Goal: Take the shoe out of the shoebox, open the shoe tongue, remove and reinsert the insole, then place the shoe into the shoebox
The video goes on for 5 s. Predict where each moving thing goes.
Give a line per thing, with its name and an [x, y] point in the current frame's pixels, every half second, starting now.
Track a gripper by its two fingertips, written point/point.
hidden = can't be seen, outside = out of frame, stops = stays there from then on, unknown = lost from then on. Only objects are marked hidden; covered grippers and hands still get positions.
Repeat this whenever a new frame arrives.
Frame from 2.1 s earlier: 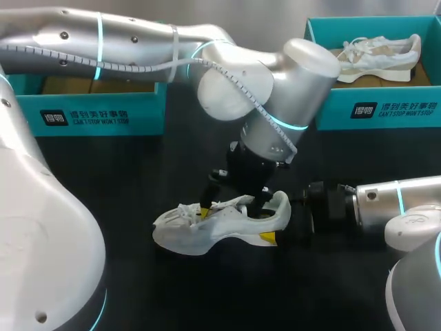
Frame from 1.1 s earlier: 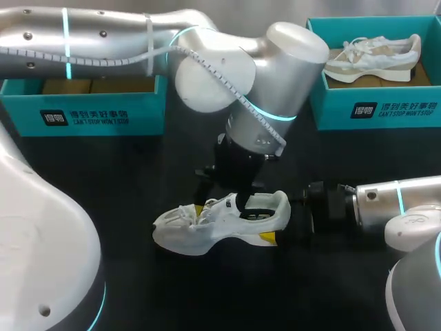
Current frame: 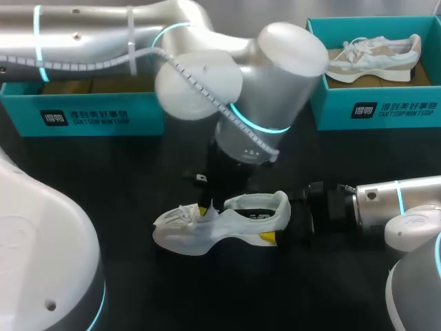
robot's left gripper: [204, 216]/[206, 216] [180, 218]/[182, 218] [162, 226]/[164, 226] [148, 234]/[163, 228] [138, 242]/[163, 233] [136, 236]/[165, 226] [142, 204]/[176, 196] [176, 172]/[211, 172] [238, 167]/[241, 168] [258, 173]/[259, 174] [257, 189]/[258, 190]

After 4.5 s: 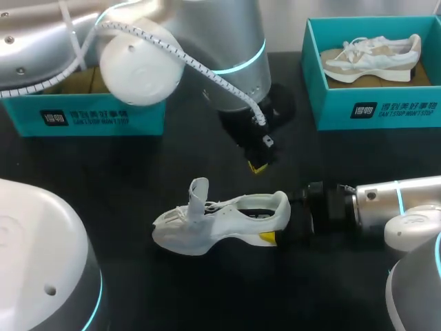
robot's left gripper: [258, 173]/[259, 174] [257, 189]/[258, 190] [251, 198]/[251, 198] [257, 206]/[257, 207] [258, 209]/[258, 209] [255, 219]/[255, 220] [243, 224]/[243, 225] [236, 229]/[236, 229] [234, 228]/[234, 228] [231, 233]/[231, 233] [229, 234]/[229, 244]

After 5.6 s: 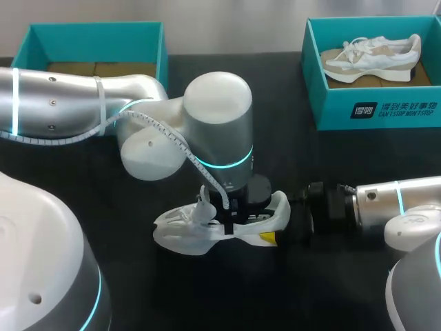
blue and black insole: [223, 225] [223, 223] [223, 220] [221, 217] [221, 215] [222, 212] [227, 208] [237, 204] [243, 202] stops
robot's left gripper: [229, 226]/[230, 238] [231, 221]/[232, 232] [231, 218]/[232, 222] [228, 215]/[228, 218] [227, 213]/[227, 215] [237, 212]/[237, 214] [242, 204]/[242, 207] [252, 201]/[252, 204] [259, 191]/[260, 205] [249, 183]/[252, 217] [245, 181]/[251, 217]

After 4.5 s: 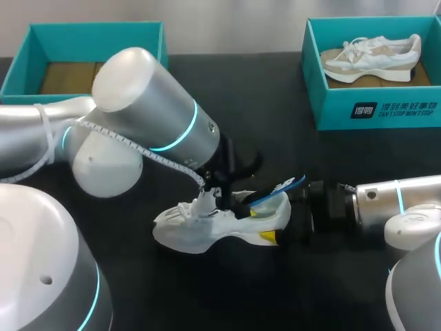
robot's left gripper: [249, 183]/[252, 217] [245, 181]/[251, 217] [243, 176]/[253, 212] [249, 180]/[266, 217] [248, 180]/[267, 217] [255, 182]/[274, 218] [259, 190]/[271, 211] [259, 191]/[269, 208] [261, 192]/[269, 210] [263, 191]/[269, 204] [263, 192]/[267, 203]

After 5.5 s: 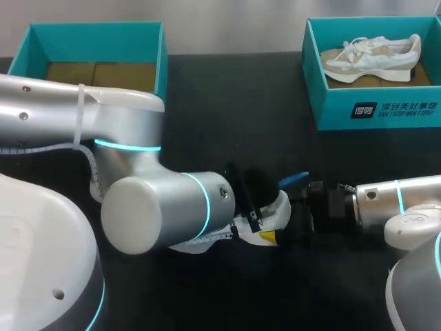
blue and black insole: [248, 201] [271, 186] [291, 167] [315, 142] [323, 117] [320, 99] [313, 89] [286, 78] [262, 78] [244, 90] [227, 104]
robot's left gripper: [267, 194]/[268, 197] [288, 181]/[289, 184] [311, 166]/[312, 168] [338, 142]/[339, 144] [348, 106]/[348, 108] [335, 101]/[335, 103] [339, 81]/[339, 83] [304, 74]/[305, 76] [278, 75]/[279, 78] [260, 84]/[260, 86] [240, 97]/[240, 99]

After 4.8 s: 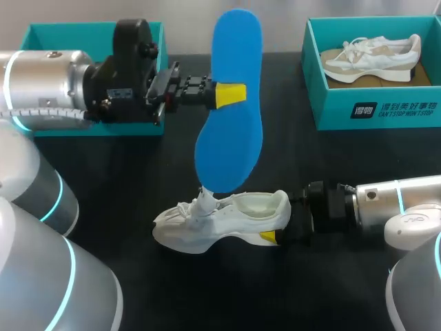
blue and black insole: [229, 105] [223, 103] [221, 99] [219, 94] stops
robot's left gripper: [245, 94]/[244, 96] [238, 93]/[238, 95] [234, 87]/[233, 89] [235, 84]/[235, 86] stops
robot's right gripper: [260, 238]/[262, 211] [260, 238]/[262, 211] [260, 238]/[262, 211] [262, 241]/[263, 210] [271, 241]/[273, 209] [280, 234]/[282, 202] [279, 226]/[282, 194] [273, 225]/[276, 192] [272, 227]/[275, 194] [262, 219]/[264, 185] [251, 213]/[250, 180]

